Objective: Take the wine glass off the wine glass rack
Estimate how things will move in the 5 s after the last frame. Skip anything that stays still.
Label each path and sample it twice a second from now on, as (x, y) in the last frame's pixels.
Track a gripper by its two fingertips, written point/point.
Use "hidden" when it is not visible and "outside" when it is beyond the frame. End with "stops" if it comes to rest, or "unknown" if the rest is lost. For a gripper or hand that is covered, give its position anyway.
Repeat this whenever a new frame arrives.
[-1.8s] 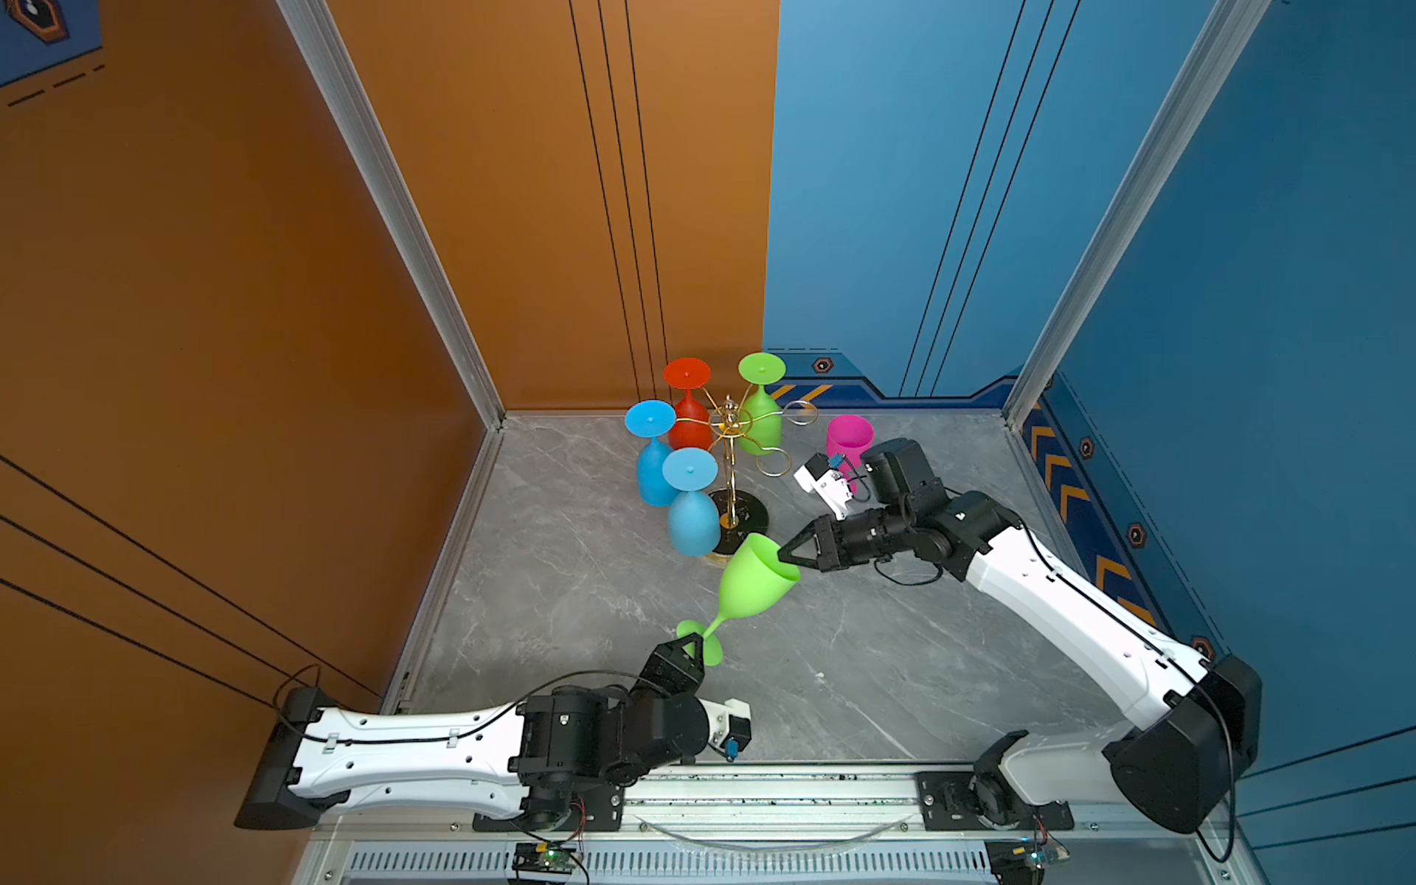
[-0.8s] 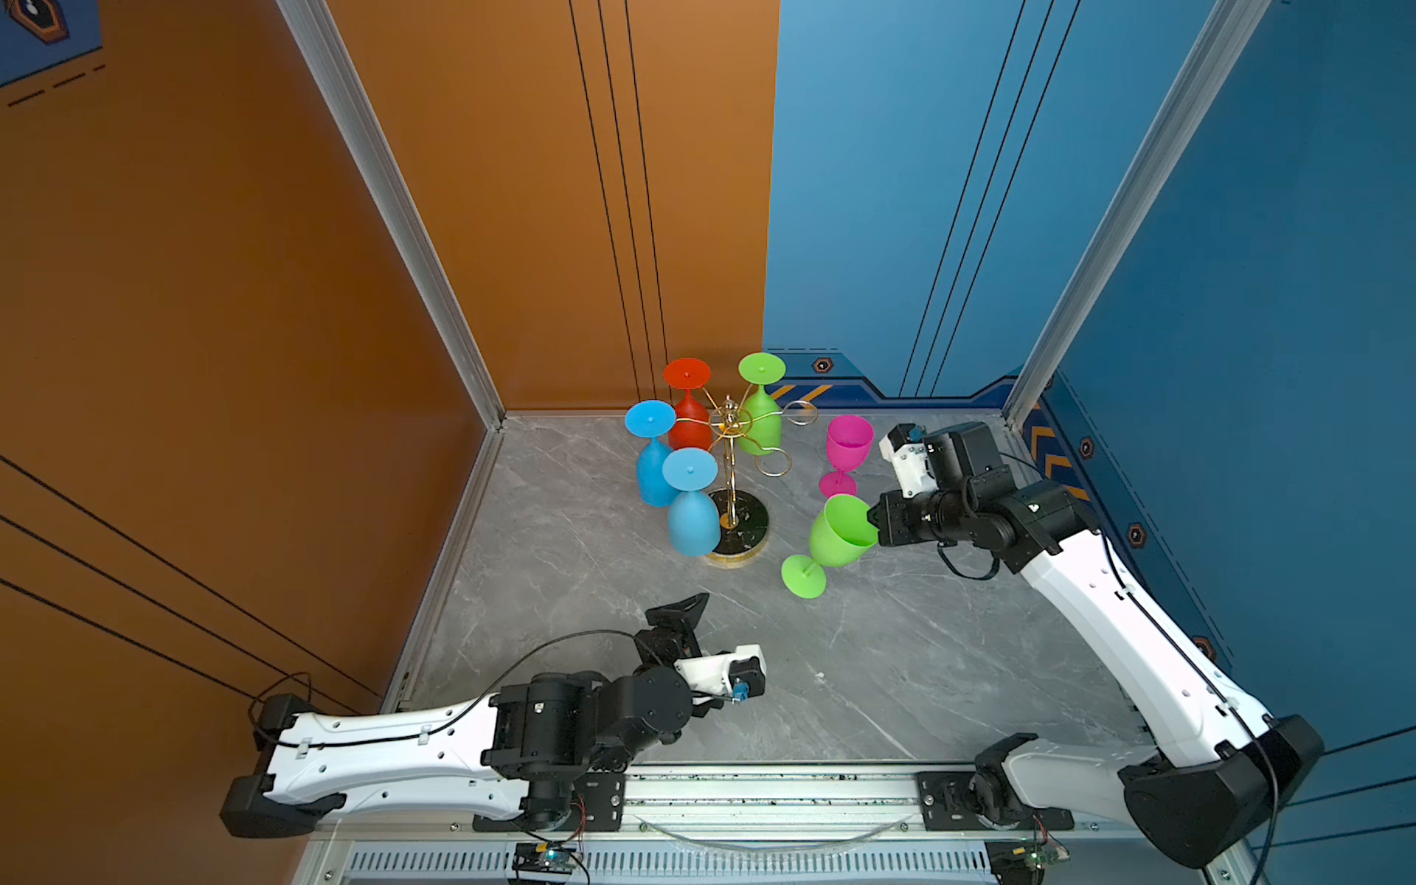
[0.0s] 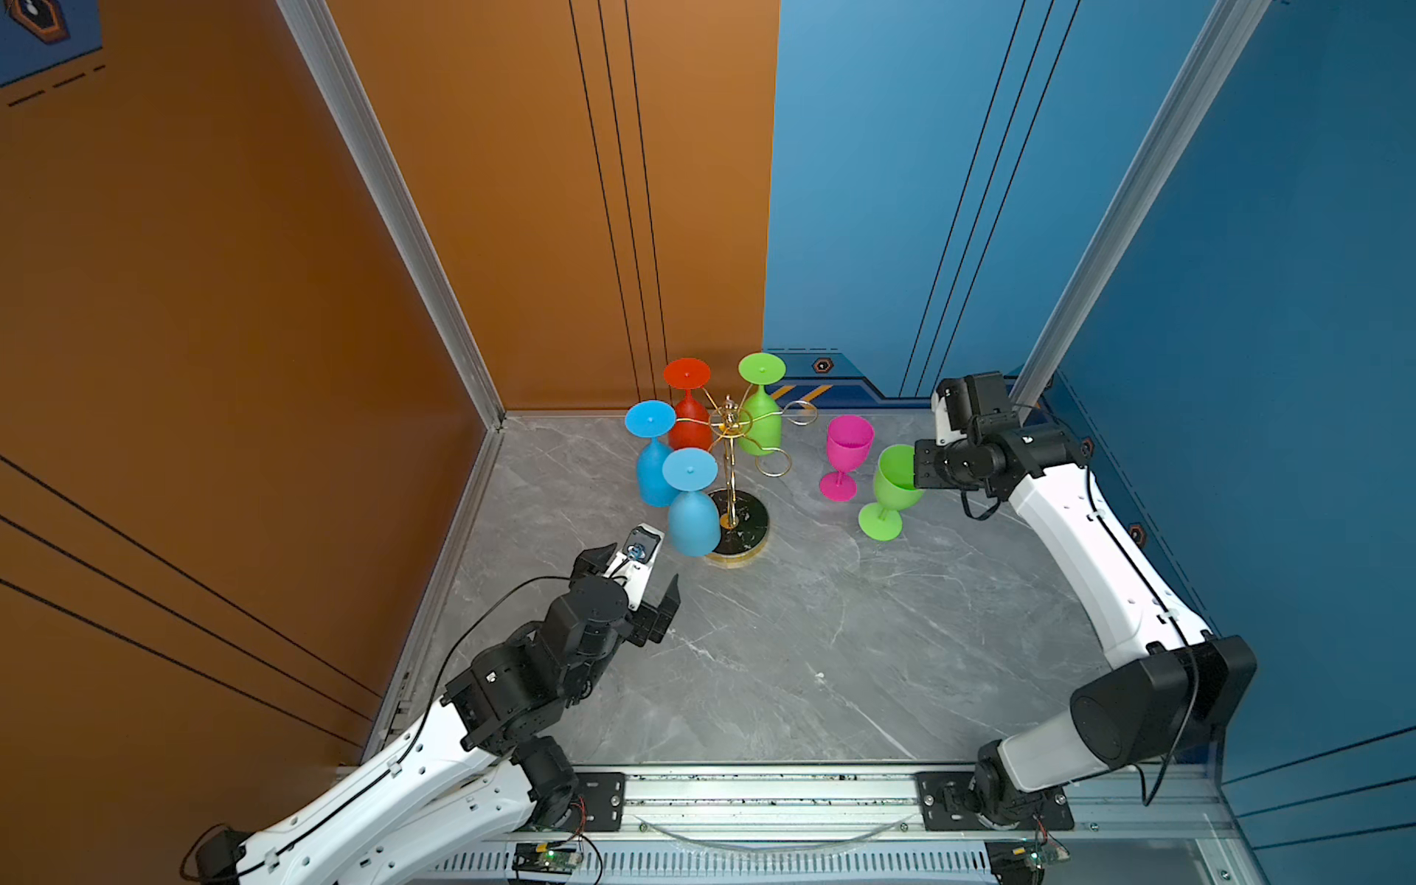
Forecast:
green wine glass: (892, 489) (910, 473) (903, 456) stops
robot's left gripper: (616, 547)/(673, 577) (603, 548)/(663, 571) (601, 548)/(662, 569) (601, 547)/(662, 570) (601, 547)/(662, 570) (602, 548)/(663, 570) (601, 547)/(664, 570) (598, 531)/(662, 549) (611, 512)/(661, 510) (642, 497)/(669, 486) (661, 481)/(675, 472)
robot's right gripper: (930, 467)/(931, 467) (949, 453)/(951, 453) (937, 436)/(938, 436) (929, 432)/(930, 432) (925, 436)/(927, 436) (914, 428)/(932, 432) (907, 414)/(948, 419) (888, 457)/(935, 460) (865, 500)/(909, 497) (849, 530)/(891, 522) (851, 539)/(892, 529)

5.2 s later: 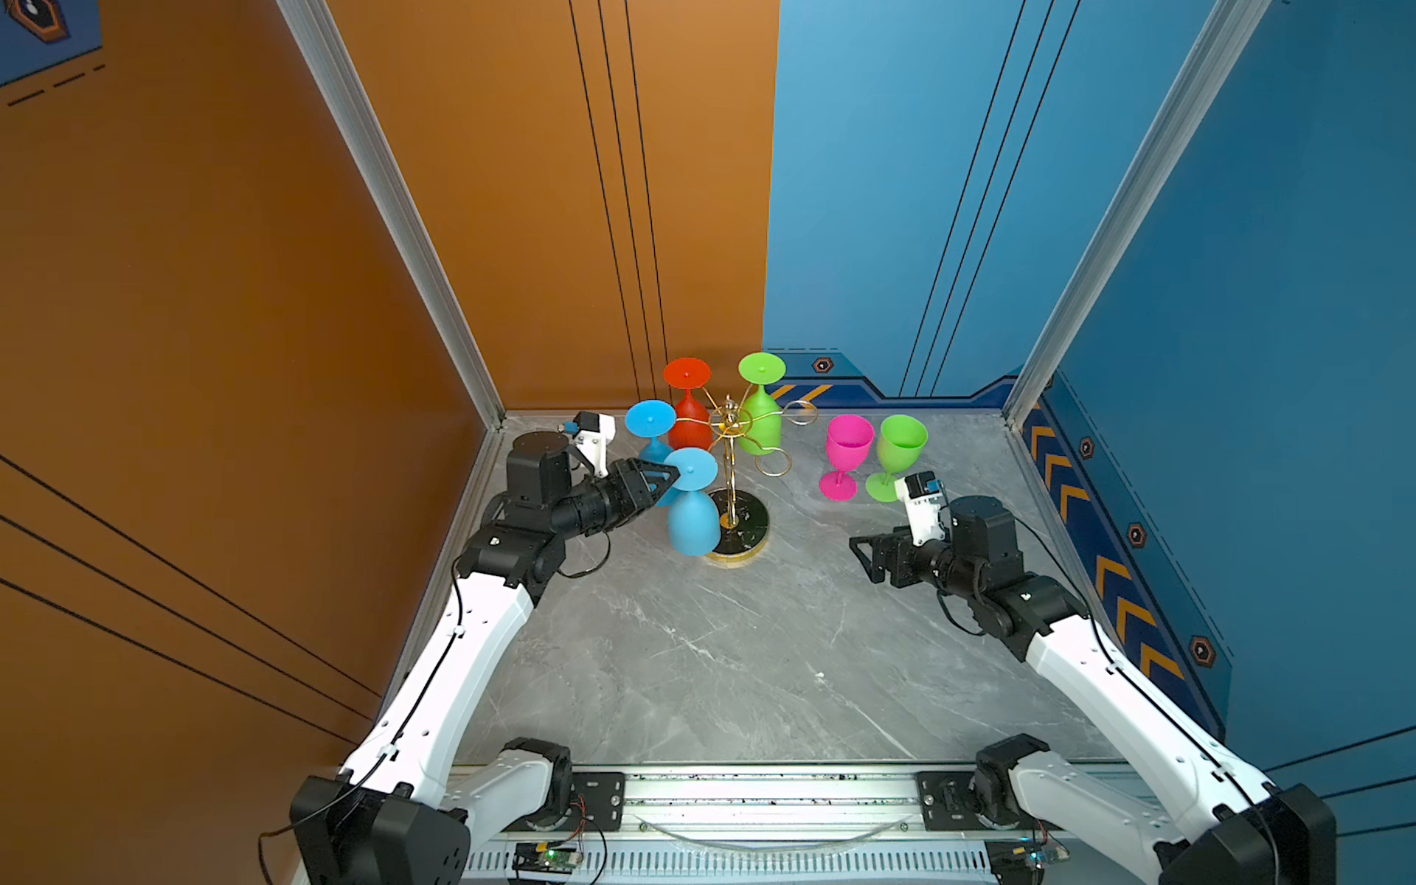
light blue wine glass: (693, 502) (693, 502) (684, 487) (684, 485) (686, 476) (694, 471) (699, 468) (694, 463) (671, 468) (661, 494) (682, 524)
robot's left gripper: (665, 480)/(676, 471) (670, 475)/(674, 471) (672, 469)/(673, 468) (672, 467)/(673, 466) (671, 458)/(672, 457) (677, 449)/(678, 448) (681, 445)/(681, 444) (675, 440)/(676, 438) (652, 446)/(652, 445) (634, 478)/(634, 477) (655, 514)/(656, 514)

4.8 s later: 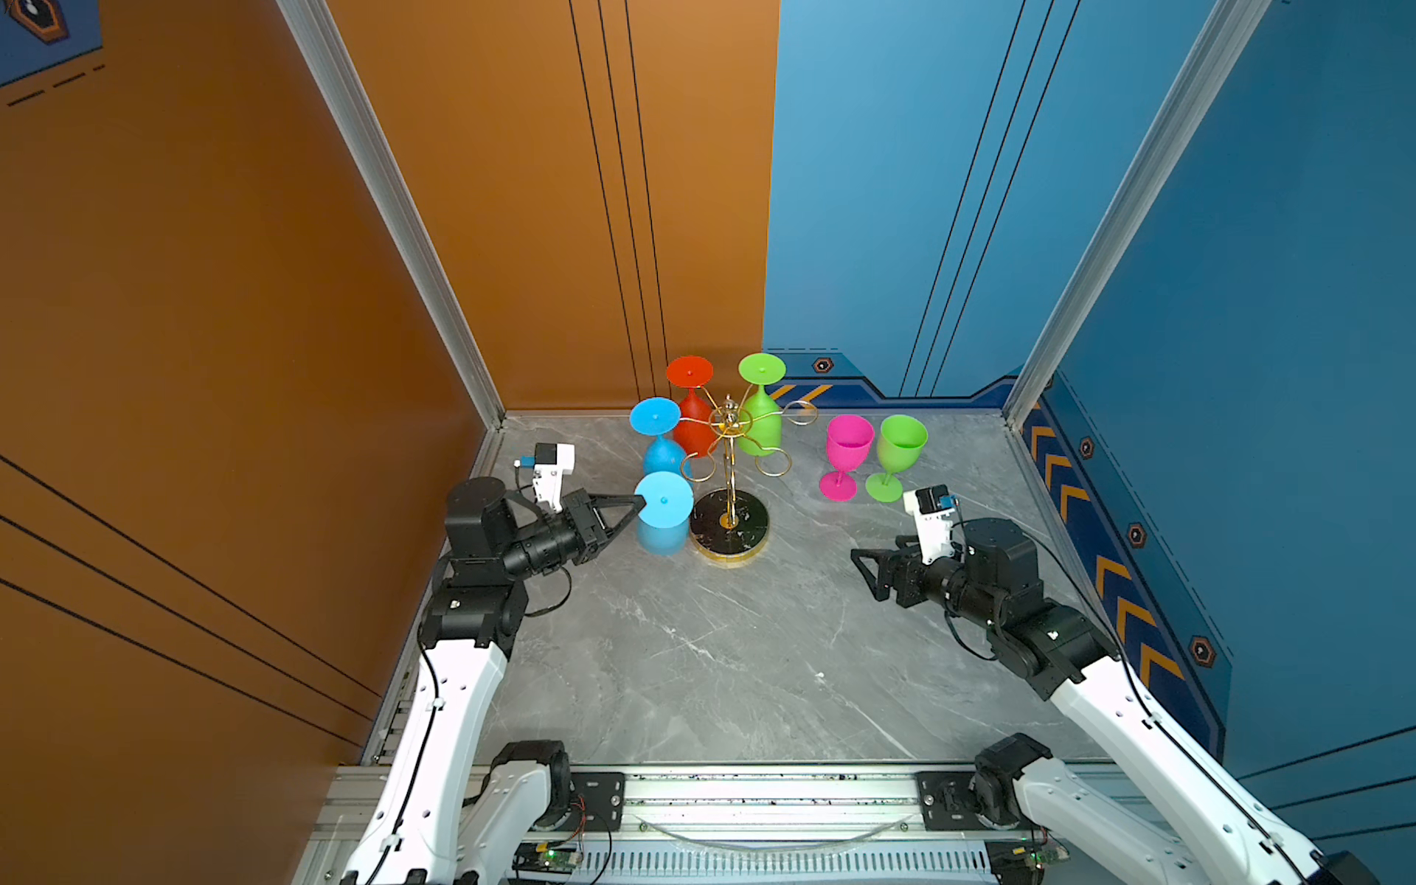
light blue wine glass: (664, 511) (710, 544) (707, 551) (704, 553) (713, 563) (726, 577) (748, 601) (757, 595) (761, 594) stops
robot's left gripper: (641, 501)/(642, 500) (688, 549)/(688, 550) (691, 621)/(692, 624) (691, 615)/(692, 618) (698, 631)/(699, 634) (715, 653)/(716, 656) (720, 670)/(720, 672) (725, 660)/(724, 661) (727, 654)/(726, 656) stops
robot's right gripper: (853, 554)/(895, 542) (844, 545)/(886, 537) (836, 534)/(877, 531) (832, 523)/(870, 521) (826, 527)/(864, 526) (830, 526)/(868, 527) (820, 533)/(852, 533) (794, 548)/(819, 546) (792, 554)/(804, 554) stops

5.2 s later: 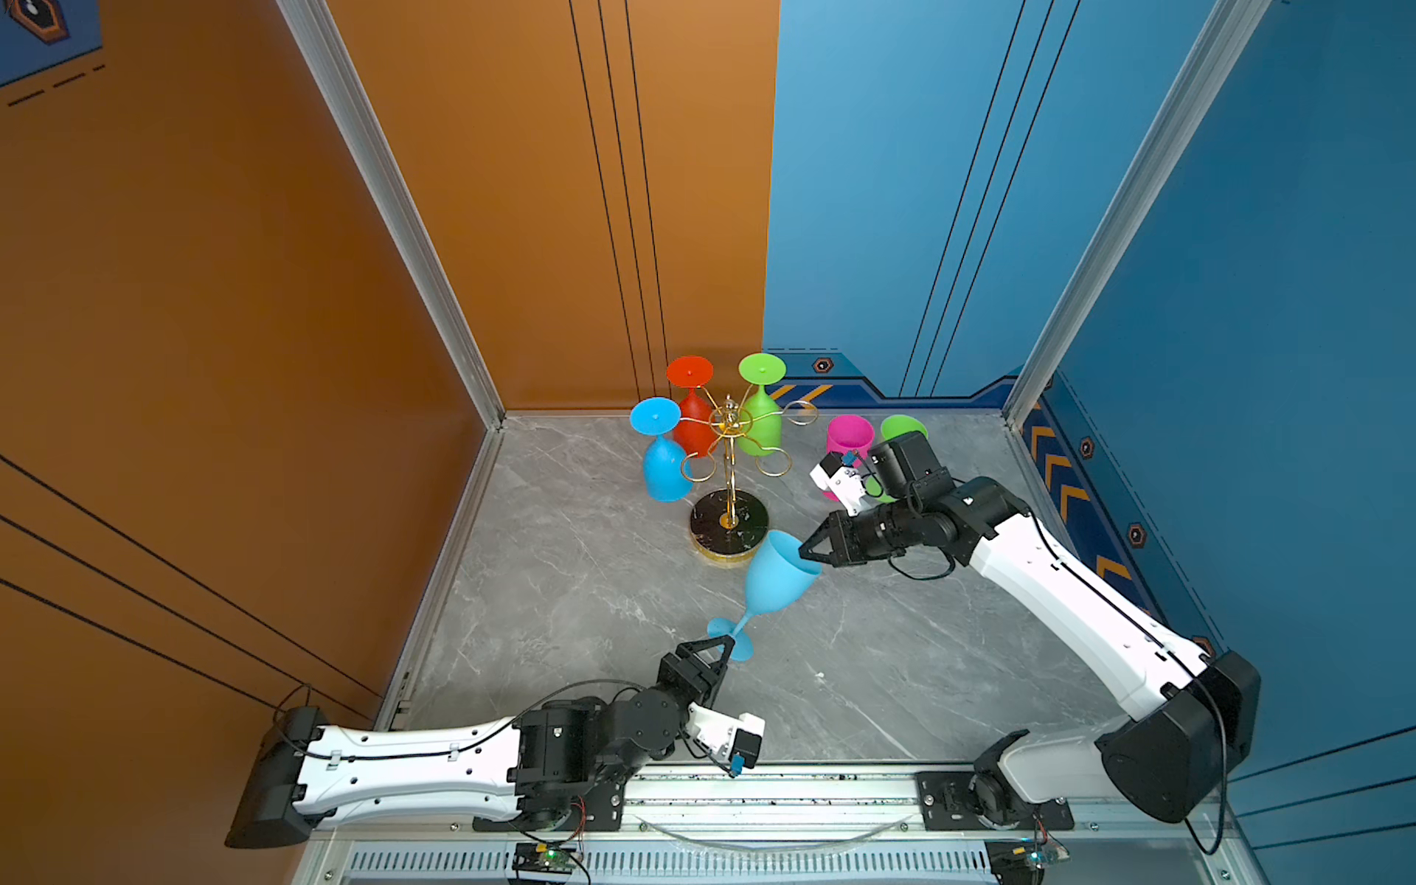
light blue wine glass: (770, 589) (803, 567) (850, 540) (850, 511) stops
robot's left gripper: (730, 639)/(723, 662) (725, 626)/(727, 669) (689, 555)/(729, 607) (612, 538)/(674, 563) (601, 542)/(663, 559) (597, 542)/(661, 557) (583, 536)/(648, 545) (570, 518)/(633, 518) (564, 486)/(620, 476) (576, 458)/(617, 439) (612, 446)/(636, 428)
robot's right gripper: (802, 553)/(803, 553) (832, 537)/(834, 537) (882, 513)/(883, 513) (885, 487)/(886, 487) (877, 481)/(878, 481) (875, 480)/(877, 480) (869, 479)/(885, 479) (867, 469)/(911, 469) (866, 505)/(914, 502) (862, 524)/(907, 519) (870, 530)/(915, 524)

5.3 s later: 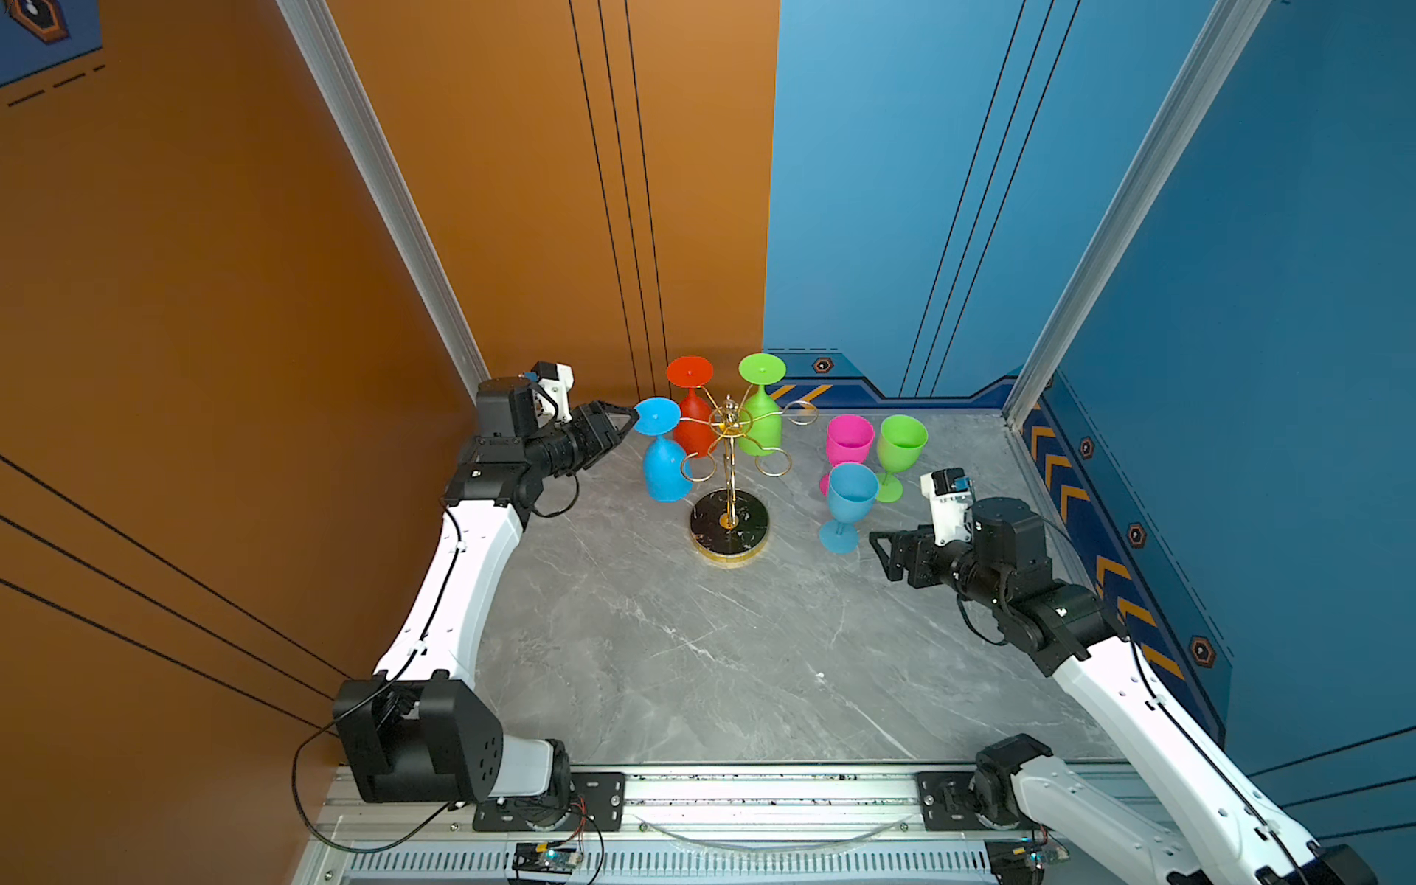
bright blue wine glass: (662, 449) (662, 449) (657, 448) (649, 442) (656, 440) (669, 439) (671, 437) (645, 429) (619, 421) (590, 449) (573, 493)
robot's left gripper: (617, 429)/(635, 413) (628, 427)/(641, 414) (635, 419)/(641, 413) (638, 403)/(639, 402) (645, 403)/(646, 402) (659, 404)/(660, 402) (663, 400)/(664, 398) (653, 392)/(654, 390) (614, 385)/(615, 383) (576, 408)/(577, 407) (569, 471)/(571, 470)

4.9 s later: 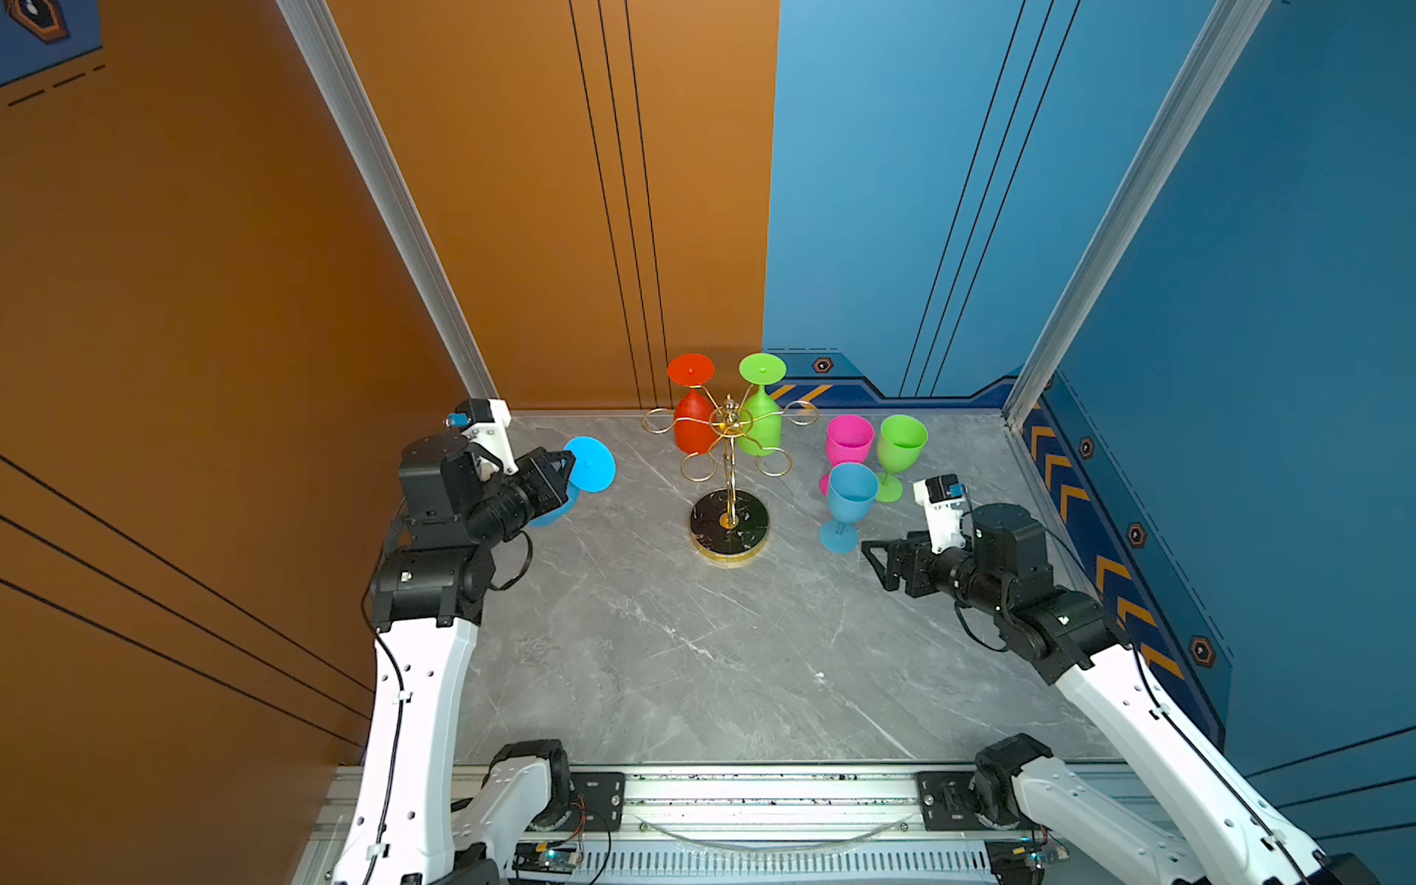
bright blue wine glass: (566, 482) (601, 526) (654, 575) (692, 607) (719, 617) (730, 614) (744, 606) (756, 600) (760, 595) (774, 583) (792, 571)
robot's left gripper: (568, 457)/(570, 456) (601, 516)/(603, 516) (663, 580)/(665, 582) (706, 646)/(707, 649) (722, 667)/(723, 671) (719, 680)/(719, 684) (723, 672)/(722, 674) (729, 662)/(728, 663) (729, 659)/(728, 661) (735, 648)/(727, 661) (734, 625)/(735, 664)
robot's right gripper: (863, 546)/(907, 538) (856, 551)/(898, 543) (854, 559)/(896, 550) (853, 566)/(896, 557) (844, 568)/(883, 560) (823, 561)/(857, 555) (789, 552)/(817, 546) (783, 557)/(798, 555) (788, 558)/(789, 558) (796, 555)/(797, 555) (847, 539)/(848, 539)

